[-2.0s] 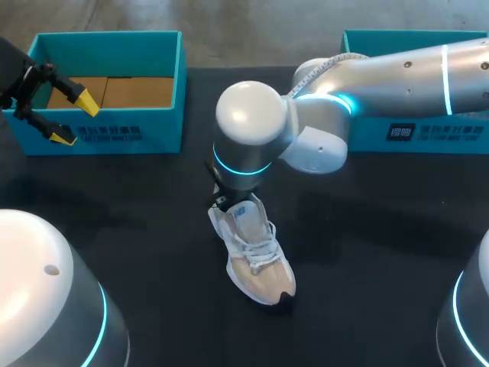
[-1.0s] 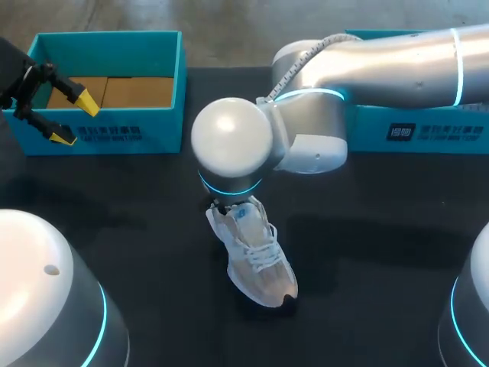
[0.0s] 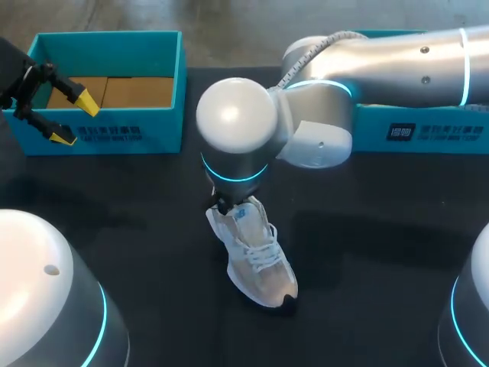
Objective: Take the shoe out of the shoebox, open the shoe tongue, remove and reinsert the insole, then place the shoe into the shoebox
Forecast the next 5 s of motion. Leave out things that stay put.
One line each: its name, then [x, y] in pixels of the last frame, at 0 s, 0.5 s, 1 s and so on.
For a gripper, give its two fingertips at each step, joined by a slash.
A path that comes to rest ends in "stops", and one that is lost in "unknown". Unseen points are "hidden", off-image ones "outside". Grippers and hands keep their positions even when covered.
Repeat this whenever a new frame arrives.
robot's right gripper: [230, 205]/[239, 200] [229, 208]/[242, 200] [228, 211]/[244, 202] [225, 202]/[241, 192] [221, 209]/[246, 193] [229, 212]/[247, 201] [239, 213]/[255, 204] [245, 221]/[255, 216] [243, 221]/[253, 215] [240, 219]/[248, 213] [239, 212]/[246, 206]

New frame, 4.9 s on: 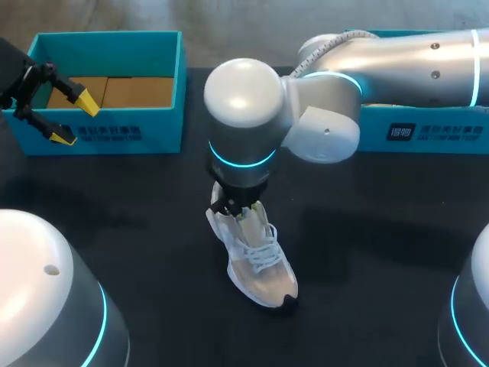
robot's right gripper: [239, 213]/[247, 207] [234, 208]/[243, 200] [226, 195]/[235, 178] [235, 197]/[235, 160] [236, 196]/[231, 156] [230, 192]/[209, 158] [230, 187]/[211, 157] [229, 188]/[217, 168] [226, 189]/[218, 175] [225, 190]/[220, 182] [225, 185]/[223, 181]

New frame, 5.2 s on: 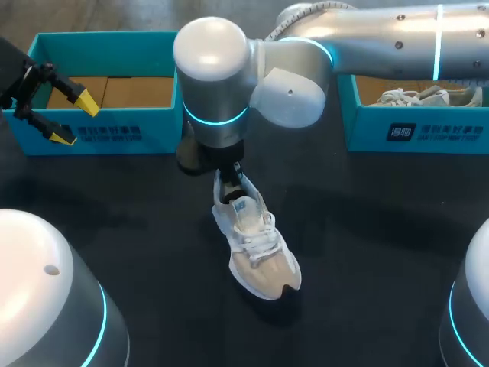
white and beige sneaker: [255, 238] [252, 224] [260, 207] [283, 184] [308, 164] [327, 149] [355, 127] [388, 100] [420, 73] [433, 64] [439, 62]
robot's right gripper: [227, 180]/[225, 176] [240, 161]/[240, 157] [264, 140]/[264, 136] [277, 116]/[277, 111] [296, 93]/[295, 89] [301, 93]/[300, 89] [342, 51]/[341, 46] [378, 28]/[376, 24] [395, 15]/[394, 11] [410, 11]/[409, 8] [416, 9]/[414, 5]

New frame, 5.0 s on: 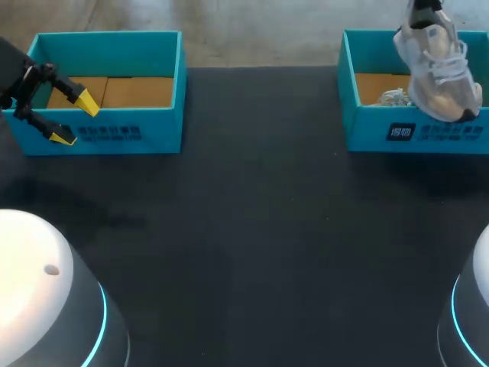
white and beige sneaker: [439, 62] [459, 46] [462, 44] [452, 44] [442, 30] [434, 23] [432, 21] [432, 15] [434, 15] [432, 32] [432, 43]
robot's right gripper: [416, 9]/[414, 5] outside outside outside outside outside outside outside outside outside outside

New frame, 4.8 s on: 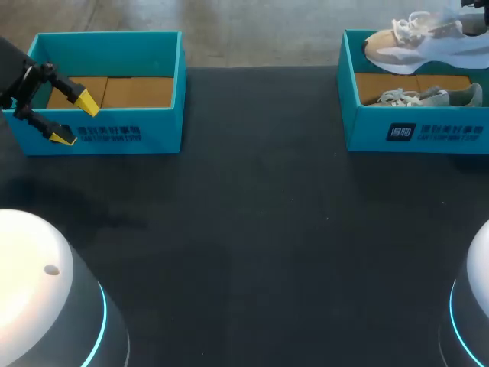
white and beige sneaker: [432, 41] [432, 44] [432, 51] [435, 55] [436, 55] [434, 53] [430, 50] [428, 47] [426, 48] [426, 51] [425, 53]
robot's right gripper: outside outside outside outside outside outside outside outside [487, 33]/outside [485, 37]/outside [486, 40]/outside

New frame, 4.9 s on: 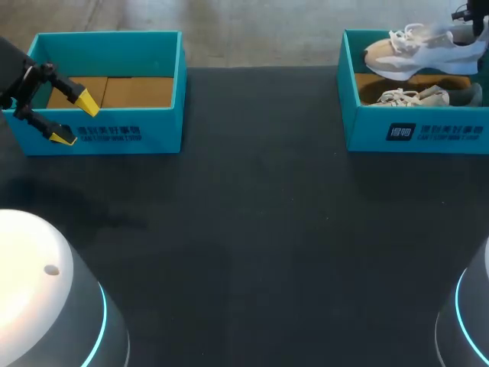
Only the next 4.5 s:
white and beige sneaker: [426, 53] [423, 55] [422, 59] [421, 63] [419, 67] [417, 71] [415, 74] stops
robot's right gripper: [486, 39]/outside [482, 42]/[487, 41] [480, 46]/[485, 45] [477, 50]/[481, 49] [474, 54]/[478, 53] [472, 59]/[476, 58] [470, 64]/[474, 63] [468, 69]/[472, 68] [467, 69]/[476, 67] [456, 67]/outside

